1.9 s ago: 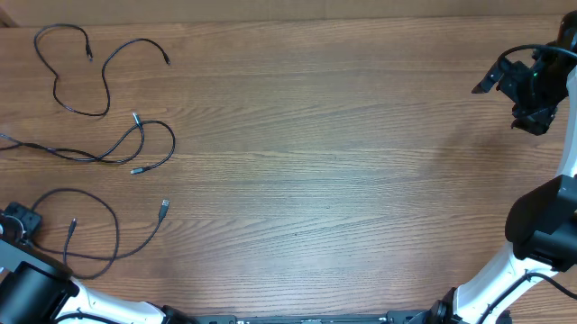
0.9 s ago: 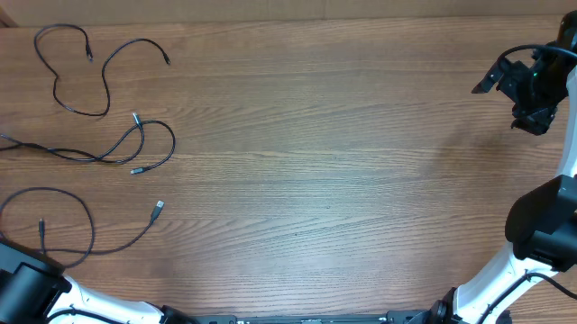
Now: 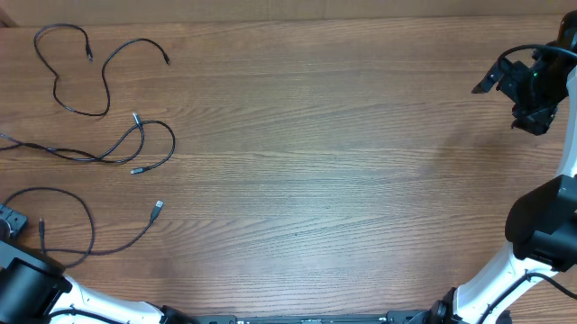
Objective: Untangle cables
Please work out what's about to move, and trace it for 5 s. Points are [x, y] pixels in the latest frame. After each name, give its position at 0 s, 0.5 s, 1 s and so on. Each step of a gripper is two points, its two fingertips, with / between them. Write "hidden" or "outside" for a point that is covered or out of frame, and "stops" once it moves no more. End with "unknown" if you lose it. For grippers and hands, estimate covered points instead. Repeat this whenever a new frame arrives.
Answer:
looped black USB cable: [71, 229] [66, 226] [56, 237] stops
robot's left gripper: [1, 243]/[13, 228] outside outside outside [16, 164]/[26, 131] [147, 104]/[179, 94] [177, 168]/[228, 185] [172, 196]/[225, 211] [176, 211]/[227, 225] [175, 230]/[226, 250] [172, 204]/[223, 222]

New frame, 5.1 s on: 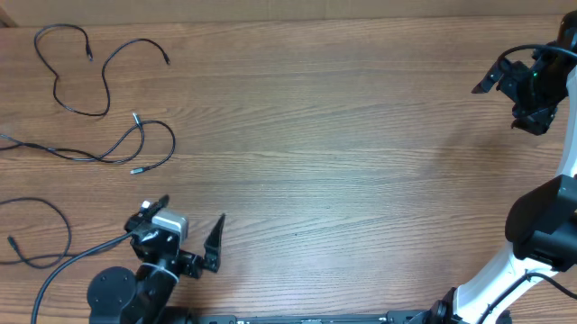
robot's left gripper: [169, 197]/[221, 214] [142, 190]/[196, 191] [126, 192]/[178, 182] [130, 191]/[182, 182] [141, 191]/[191, 185] [144, 191]/[194, 188] stops
robot's right gripper: [476, 93]/[513, 122] [476, 92]/[513, 122] [476, 92]/[513, 122] [476, 93]/[513, 122] [476, 93]/[513, 122] [476, 93]/[513, 122] [476, 93]/[513, 122] [476, 93]/[513, 122] [497, 69]/[537, 100] [462, 46]/[524, 43] [431, 130]/[487, 117]

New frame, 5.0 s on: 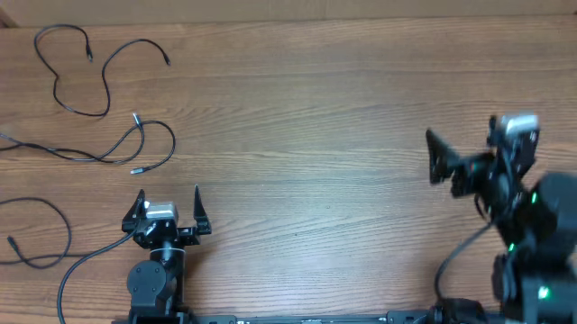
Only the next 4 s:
robot's right gripper: [431, 130]/[487, 117] [411, 174]/[463, 157] [404, 187]/[454, 168] [395, 195]/[443, 173] [401, 189]/[450, 173] [405, 185]/[453, 175] stops

